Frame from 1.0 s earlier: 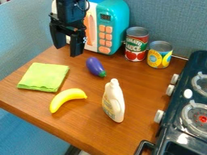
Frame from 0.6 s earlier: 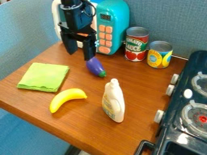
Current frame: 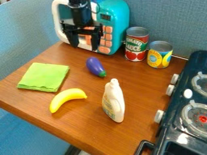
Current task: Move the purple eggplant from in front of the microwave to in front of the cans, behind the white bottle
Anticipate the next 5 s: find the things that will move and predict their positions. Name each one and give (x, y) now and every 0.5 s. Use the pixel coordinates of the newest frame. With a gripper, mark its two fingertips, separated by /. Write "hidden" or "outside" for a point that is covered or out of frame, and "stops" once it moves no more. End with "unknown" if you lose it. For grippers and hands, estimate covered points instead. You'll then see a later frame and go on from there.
purple eggplant: (96, 67) (96, 67) (96, 67) (97, 67) (99, 67) (101, 66) (113, 56) (124, 68) (124, 72) (124, 76) (129, 78)
black robot gripper: (75, 48)/(94, 50) (84, 56)/(105, 56) (88, 62)/(108, 62) (89, 67)/(108, 66) (90, 71)/(107, 70) (92, 71)/(109, 71) (104, 59)/(120, 63) (117, 71)/(130, 76) (118, 75)/(131, 80) (118, 79)/(132, 84) (118, 81)/(132, 86)

